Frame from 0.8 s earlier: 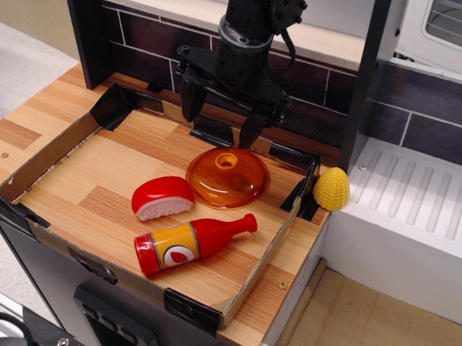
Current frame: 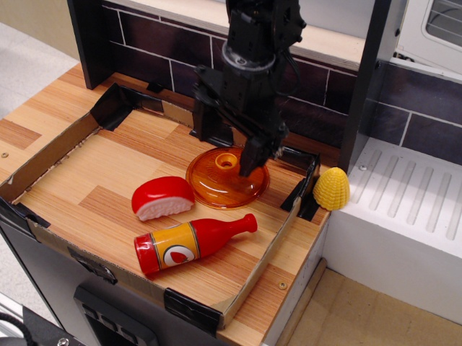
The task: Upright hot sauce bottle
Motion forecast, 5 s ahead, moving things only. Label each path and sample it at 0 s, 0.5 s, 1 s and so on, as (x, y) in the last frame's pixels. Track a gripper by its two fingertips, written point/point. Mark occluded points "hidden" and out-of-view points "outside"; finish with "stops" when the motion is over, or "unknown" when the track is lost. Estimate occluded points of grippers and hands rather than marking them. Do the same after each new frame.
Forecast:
red hot sauce bottle: (189, 242) (189, 242) (189, 242) (189, 242) (194, 237) (200, 230) (206, 223) (230, 203) (250, 192) (260, 192) (257, 197)
black robot gripper: (203, 141)/(244, 175) (210, 165)/(242, 205) (199, 185)/(231, 227) (211, 202)/(239, 249) (227, 203)/(251, 241) (244, 199)/(264, 225) (261, 196)/(277, 210) (286, 156)/(300, 169) (295, 125)/(309, 139) (289, 120)/(305, 134) (275, 120)/(299, 139)

